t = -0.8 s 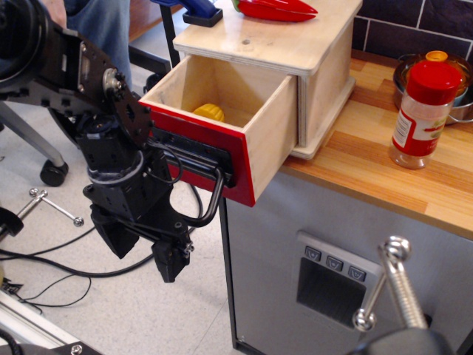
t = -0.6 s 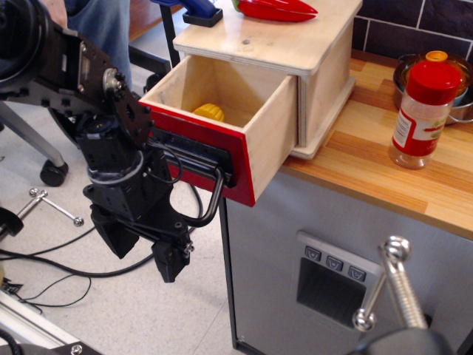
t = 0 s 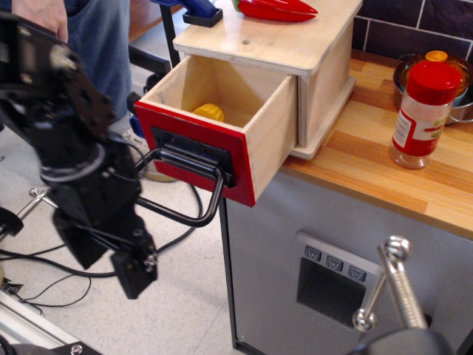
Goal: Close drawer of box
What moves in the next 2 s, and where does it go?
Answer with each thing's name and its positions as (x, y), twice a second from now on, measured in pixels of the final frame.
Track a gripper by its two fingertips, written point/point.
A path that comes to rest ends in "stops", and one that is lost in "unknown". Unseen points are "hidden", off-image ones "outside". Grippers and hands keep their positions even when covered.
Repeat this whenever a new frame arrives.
wooden drawer with red front and black handle: (218, 129) (218, 129) (218, 129) (230, 115) (265, 77)
black robot gripper: (86, 268)/(132, 299) (97, 229)/(148, 251) (135, 188)/(186, 207) (160, 148)/(208, 161) (170, 89)/(214, 98)

